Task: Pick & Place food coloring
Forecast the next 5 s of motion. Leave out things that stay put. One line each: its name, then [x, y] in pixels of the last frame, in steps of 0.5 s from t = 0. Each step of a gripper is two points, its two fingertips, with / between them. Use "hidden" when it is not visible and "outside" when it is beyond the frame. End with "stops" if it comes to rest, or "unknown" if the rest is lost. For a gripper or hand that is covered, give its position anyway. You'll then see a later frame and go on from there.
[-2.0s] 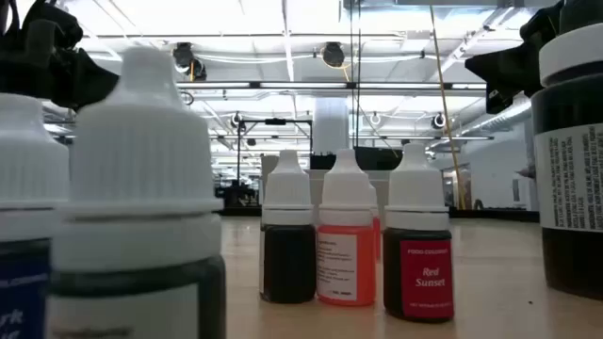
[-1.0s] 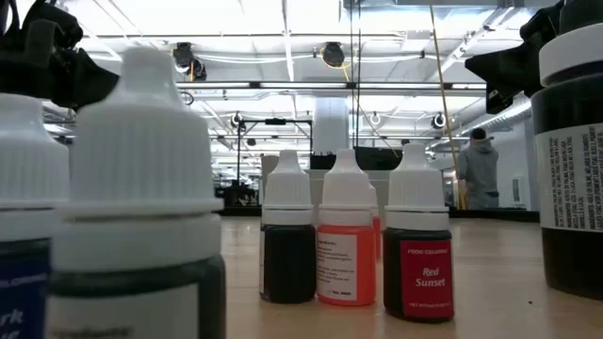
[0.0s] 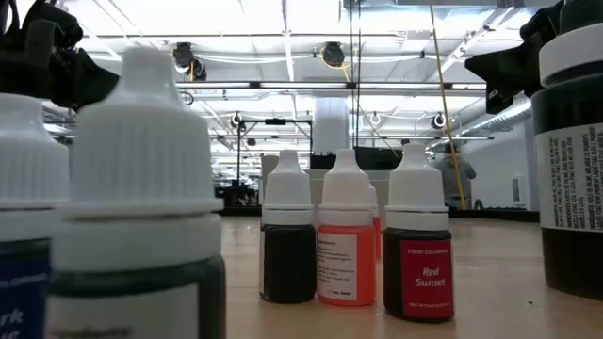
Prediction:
robot's left gripper: [145, 90]/[144, 88] [145, 90]/[144, 88] [145, 90]/[144, 88] [145, 87]/[144, 85] [146, 76]/[145, 74] [145, 78]/[145, 77] [145, 78]/[145, 76] [144, 73]/[143, 72] stops
robot's right gripper: [467, 72]/[467, 72] [467, 72]/[467, 72] [467, 72]/[467, 72] [467, 71]/[467, 71] [473, 45]/[472, 45] outside outside outside outside outside outside

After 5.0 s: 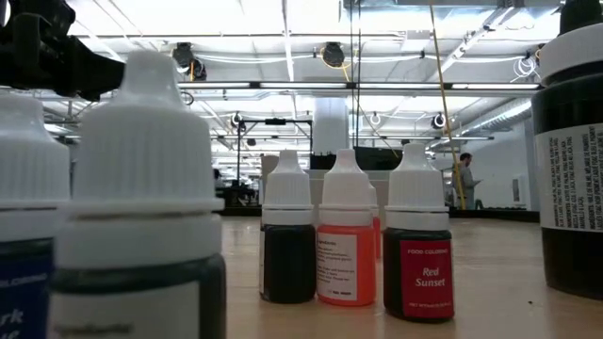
green food coloring bottle: hidden hidden hidden hidden hidden hidden [478, 32] [438, 45] [361, 50] [284, 73] [277, 127]
robot's right gripper: outside outside outside outside outside outside outside [437, 8]/[430, 18] [344, 26]/[343, 33] [284, 48]/[287, 53] [276, 102]/[282, 105]

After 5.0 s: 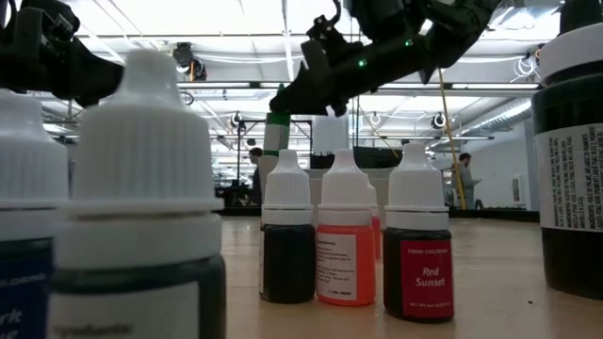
green food coloring bottle: [277, 127] [281, 139] [278, 163] [285, 175] [282, 176] [279, 177] [278, 177] [282, 178] stops
robot's right gripper: [276, 102]/[282, 105] [278, 117]/[283, 119] [275, 137]/[280, 139] [282, 148]/[287, 149] [277, 148]/[282, 150] [272, 160]/[277, 162] [272, 162]/[278, 164] [272, 145]/[279, 148] [294, 55]/[300, 62] outside outside

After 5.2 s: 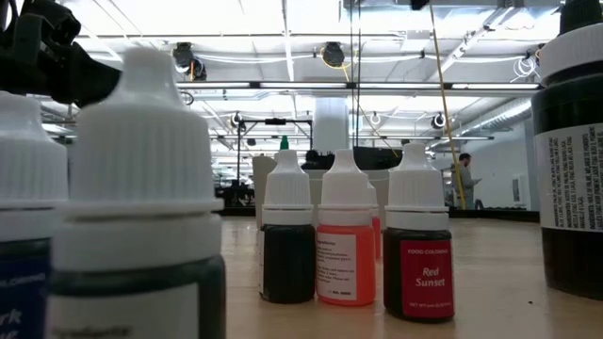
robot's left gripper: [144, 83]/[142, 81] [144, 83]/[142, 81] [142, 85]/[140, 83] [170, 34]/[167, 30] outside outside outside outside [568, 41]/outside [585, 69]/outside [585, 73]/outside
robot's right gripper: outside outside [455, 40]/[455, 40] [458, 45]/[458, 45] [458, 47]/[458, 47] [458, 47]/[458, 47] [457, 49]/[457, 49] [457, 54]/[457, 54] stops

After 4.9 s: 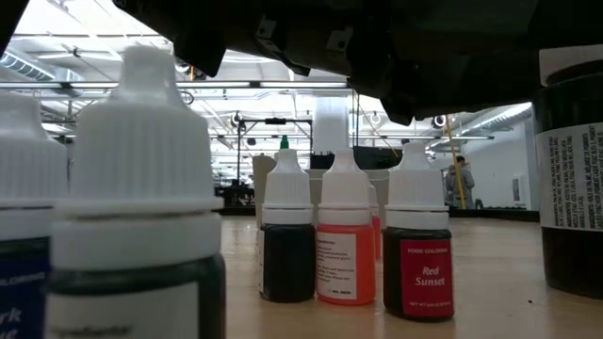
large black food coloring bottle: [592, 153] [592, 153] [593, 152] [505, 101] [395, 38] [307, 13] [276, 60] [271, 86] [279, 98] [285, 117] [283, 131]
robot's left gripper: [585, 73]/outside [590, 69]/outside [598, 61]/outside outside outside outside [278, 44]/[275, 31] [277, 50]/[275, 37] [289, 65]/[291, 56] [290, 95]/[292, 89] [289, 101]/[291, 95]

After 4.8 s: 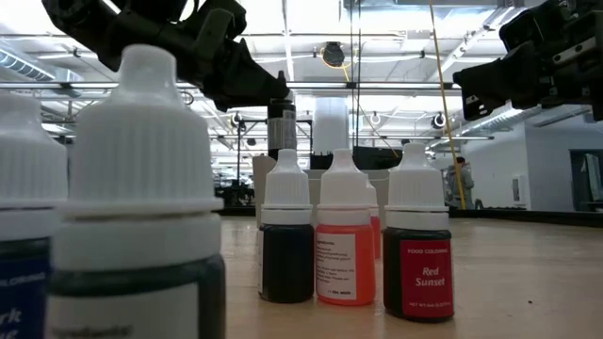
large black food coloring bottle: [282, 125] [286, 141] [284, 153] [278, 163] [272, 172] stops
robot's left gripper: [290, 98]/[292, 92] [289, 111]/[291, 106] [299, 150]/[301, 149] [296, 153]/[299, 153] [279, 153]/[281, 151] [281, 158]/[282, 156] [283, 155]/[285, 152] [304, 129]/[307, 124] [273, 55]/[272, 45] outside outside

